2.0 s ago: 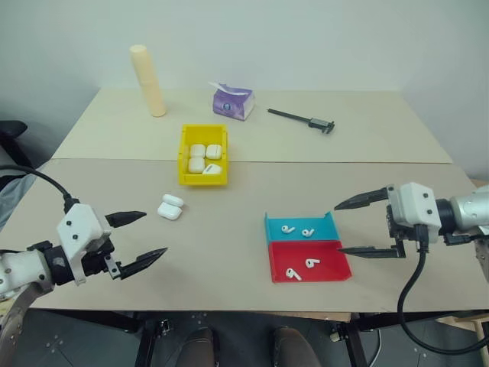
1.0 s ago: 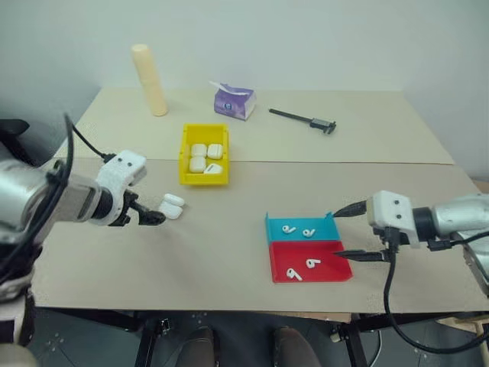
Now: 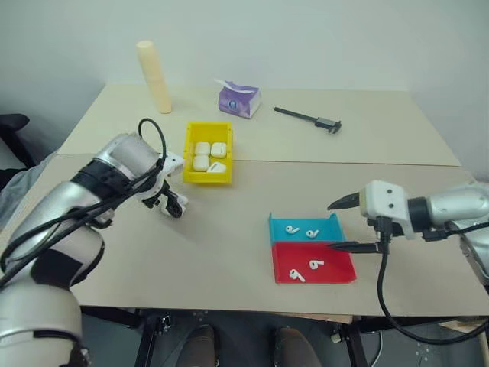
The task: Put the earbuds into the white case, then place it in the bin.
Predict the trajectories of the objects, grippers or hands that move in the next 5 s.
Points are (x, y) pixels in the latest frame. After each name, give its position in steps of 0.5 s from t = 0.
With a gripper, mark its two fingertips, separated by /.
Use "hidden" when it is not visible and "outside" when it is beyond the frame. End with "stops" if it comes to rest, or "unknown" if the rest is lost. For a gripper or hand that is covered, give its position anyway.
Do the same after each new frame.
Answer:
white earbud charging case: (172, 206) (172, 206) (172, 206) (176, 179) (195, 195) (214, 212) (225, 225) (226, 228) (226, 230) stops
left gripper: (166, 194)/(180, 217) (167, 195)/(183, 218) (165, 197)/(180, 216) (167, 170)/(186, 194) (187, 186)/(207, 210) (207, 202)/(229, 226) (219, 214)/(241, 239) (219, 217)/(241, 241) (219, 219)/(241, 243) (221, 221)/(241, 245) (222, 222)/(241, 246)
right gripper: (327, 209)/(326, 245) (332, 207)/(330, 245) (333, 206)/(330, 244) (339, 198)/(340, 239) (331, 213)/(332, 252) (323, 229)/(324, 264) (315, 240)/(316, 272) (311, 246)/(313, 273) (307, 252)/(310, 274) (307, 257)/(310, 269) (307, 259)/(309, 268)

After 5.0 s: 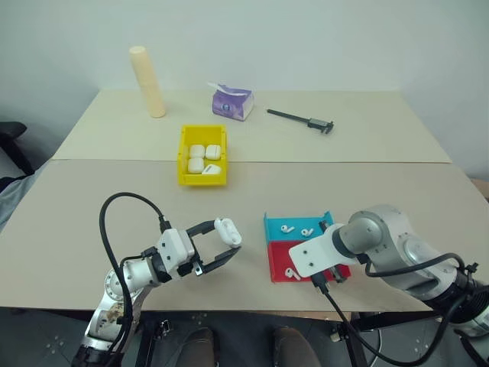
white earbud charging case: (228, 233) (230, 231) (243, 222) (253, 210) (254, 212) (252, 213) (253, 214) (225, 239) (225, 248) stops
white earbud: hidden hidden (304, 205) (287, 154) (257, 198) (255, 196) (258, 203) (228, 229) (227, 239) stops
left gripper: (222, 222)/(241, 246) (223, 220)/(243, 245) (238, 209)/(259, 242) (249, 195)/(269, 236) (249, 195)/(268, 238) (248, 196)/(267, 238) (249, 197)/(267, 239) (221, 224)/(236, 257) (221, 234)/(235, 265) stops
right gripper: (307, 259)/(309, 268) (308, 253)/(310, 262) (302, 198)/(300, 211) (281, 144)/(277, 164) (251, 188)/(251, 207) (252, 187)/(251, 204) (256, 182)/(254, 217) (282, 190)/(286, 215) (275, 209)/(287, 228) (278, 219)/(290, 236) (280, 222)/(290, 235)

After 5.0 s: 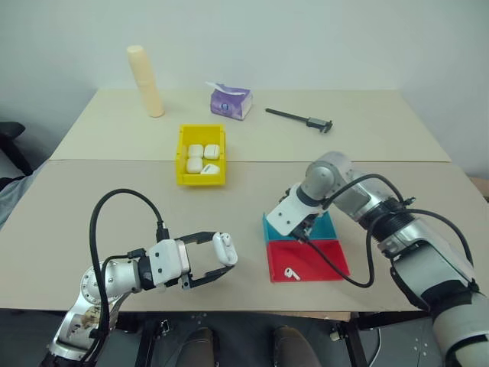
white earbud charging case: (225, 249) (225, 249) (224, 250) (224, 250) (224, 249) (226, 240) (243, 213) (261, 189) (265, 190) stops
white earbud: (227, 240) (227, 241) (226, 242) (226, 242) (226, 240) (229, 231) (246, 203) (266, 179) (270, 180) stops
white earbud: hidden hidden hidden hidden hidden hidden (293, 165) (300, 153) (283, 177) (275, 188) (274, 195)
left gripper: (221, 235)/(235, 265) (221, 235)/(235, 266) (221, 236)/(234, 266) (221, 236)/(234, 266) (221, 234)/(234, 265) (223, 225)/(236, 257) (238, 198)/(256, 233) (257, 175)/(278, 215) (260, 177)/(281, 216) stops
right gripper: (280, 222)/(290, 235) (283, 225)/(288, 232) (283, 225)/(288, 232) (283, 225)/(288, 232) (283, 223)/(289, 231) (283, 206)/(287, 216) (293, 158)/(289, 173) (301, 146)/(292, 163) (285, 171)/(277, 187) (278, 178)/(272, 197) (287, 171)/(281, 201)

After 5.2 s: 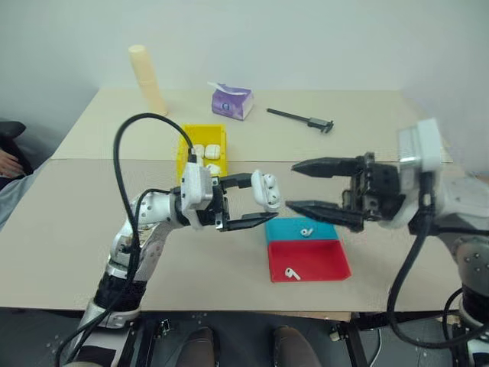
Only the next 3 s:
white earbud charging case: (265, 190) (283, 189) (287, 183) (280, 182) hidden (211, 155) (207, 158)
white earbud: (270, 181) (286, 180) (294, 174) hidden hidden hidden hidden
white earbud: (273, 198) (284, 199) hidden hidden hidden hidden hidden
left gripper: (261, 178)/(279, 214) (279, 176)/(291, 209) (282, 170)/(295, 203) (244, 152)/(261, 171) (198, 135)/(222, 133) (195, 149)/(222, 161) (192, 162)/(215, 190)
right gripper: (291, 168)/(285, 203) (270, 179)/(269, 183) (268, 181)/(268, 184) (281, 168)/(281, 171) (291, 178)/(291, 180) (309, 197)/(309, 199) (334, 218)/(334, 221)

